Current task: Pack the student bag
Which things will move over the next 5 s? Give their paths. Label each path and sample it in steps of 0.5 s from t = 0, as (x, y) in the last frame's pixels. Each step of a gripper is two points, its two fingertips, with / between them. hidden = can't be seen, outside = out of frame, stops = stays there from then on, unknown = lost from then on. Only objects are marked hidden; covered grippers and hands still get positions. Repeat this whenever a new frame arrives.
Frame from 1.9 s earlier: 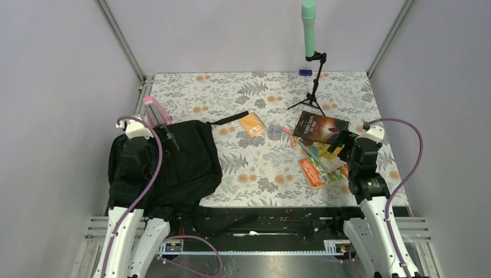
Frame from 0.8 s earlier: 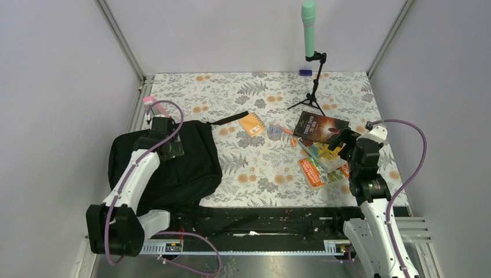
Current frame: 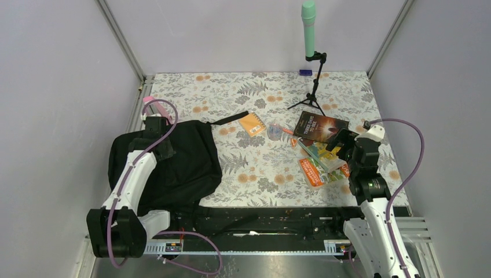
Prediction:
black backpack: (166, 164) (175, 156) (201, 148) (220, 144) (219, 144) (217, 145) (222, 144) (240, 142) (244, 152) (246, 157) (246, 157)
robot's left gripper: (165, 155)/(166, 155) (169, 143)/(169, 143) (188, 123)/(188, 123) (207, 113)/(207, 113) (208, 117)/(208, 117) (211, 119)/(211, 119) (213, 118)/(213, 118) (230, 128)/(230, 128) (242, 141)/(242, 141) (225, 140)/(244, 143) (180, 137)/(203, 134)
robot's right gripper: (331, 137)/(352, 146) (326, 138)/(347, 145) (307, 137)/(324, 142) (281, 140)/(295, 142) (271, 139)/(284, 141) (255, 147)/(266, 152) (251, 145)/(256, 147) (281, 137)/(281, 137) (293, 144)/(293, 144) (287, 144)/(307, 145) (284, 168)/(302, 171)

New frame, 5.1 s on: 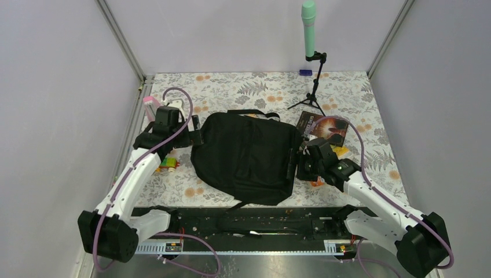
robot's left gripper: (179, 141)/(201, 138) (189, 150)/(203, 148) (197, 145)/(197, 145) (188, 136)/(208, 134) (190, 128)/(212, 129) stops
robot's right gripper: (280, 174)/(296, 177) (283, 177)/(286, 177) (273, 184)/(273, 184) (265, 179)/(282, 176) (241, 174)/(254, 168) (229, 176)/(238, 173) (228, 172)/(235, 171) (229, 172)/(235, 171) (233, 175)/(237, 174) (232, 175)/(237, 174) (232, 174)/(232, 174)

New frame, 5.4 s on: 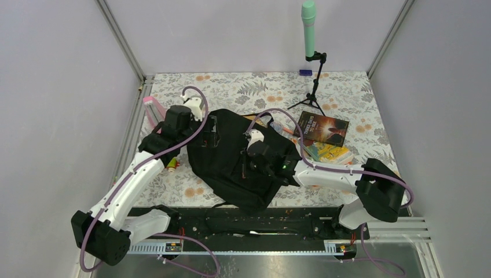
robot's left gripper: (198, 134)/(219, 137) (218, 163)/(237, 168) (229, 167)/(245, 174) (234, 167)/(243, 171) (240, 169)/(240, 169) (240, 169)/(240, 169) (240, 168)/(240, 168) (238, 170)/(238, 170) (236, 172)/(236, 172) (232, 175)/(232, 175) (228, 177)/(229, 177)
robot's right gripper: (236, 169)/(236, 169) (248, 165)/(248, 165) (249, 165)/(249, 165) (250, 165)/(250, 165) (249, 164)/(249, 164) (251, 159)/(251, 159) (253, 153)/(253, 153) (258, 147)/(258, 147) (263, 141)/(263, 141) (268, 130)/(268, 130) (264, 129)/(264, 129)

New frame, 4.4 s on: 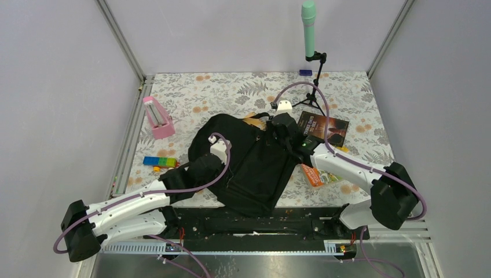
robot's left gripper: (232, 175)/(232, 175) (229, 177)/(229, 177) (231, 154)/(247, 160) (233, 151)/(244, 154) (237, 154)/(242, 156) (242, 156)/(242, 156) (242, 156)/(242, 156) (241, 156)/(241, 156) (241, 157)/(241, 157) (238, 159)/(238, 159) (228, 152)/(228, 152)
robot's right gripper: (267, 131)/(267, 131) (264, 128)/(264, 128) (263, 130)/(263, 130) (265, 134)/(265, 134) (264, 134)/(264, 134) (260, 137)/(276, 136) (250, 154)/(269, 156) (245, 151)/(265, 154) (253, 153)/(262, 154) (263, 152)/(263, 152) (275, 138)/(293, 140)

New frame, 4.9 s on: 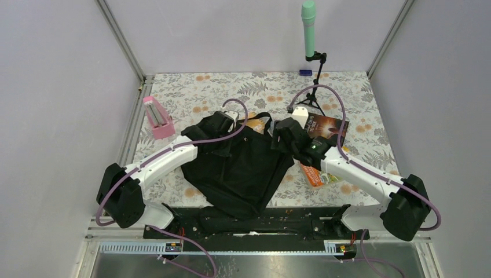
robot's left gripper: (229, 152)/(229, 152) (227, 152)/(227, 152) (226, 151)/(226, 151) (226, 151)/(226, 151) (217, 148)/(230, 153) (235, 152)/(251, 162) (235, 160)/(253, 168) (229, 157)/(249, 162) (229, 158)/(248, 162) (237, 159)/(252, 163) (242, 159)/(253, 163)
robot's right gripper: (274, 139)/(291, 141) (268, 125)/(289, 125) (267, 124)/(287, 124) (270, 125)/(284, 125) (273, 123)/(288, 122) (282, 132)/(296, 132) (283, 135)/(297, 135) stops

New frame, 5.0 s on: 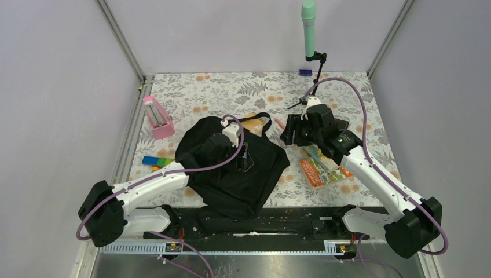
black backpack: (231, 166) (231, 166) (231, 167) (231, 168) (228, 170) (227, 171) (230, 174) (232, 176) (234, 178) stops
small round clear container: (275, 132) (266, 138) (258, 145) hidden hidden hidden (236, 159) (237, 163) (238, 168) (237, 172) (237, 176)
robot's left gripper: (241, 159)/(253, 163) (236, 161)/(248, 165) (237, 169)/(240, 170) (235, 172)/(235, 172) (230, 173)/(230, 173) (232, 171)/(232, 171) (233, 170)/(233, 170) (233, 171)/(233, 171) (221, 172)/(230, 175) (211, 169)/(225, 171) (210, 171)/(227, 173)
robot's right gripper: (281, 136)/(295, 136) (279, 137)/(293, 136) (265, 143)/(278, 140) (232, 150)/(244, 147) (223, 152)/(234, 149) (223, 158)/(235, 154) (228, 162)/(239, 156) (229, 169)/(239, 161) (231, 179)/(239, 171) (233, 184)/(240, 175) (234, 174)/(244, 164)

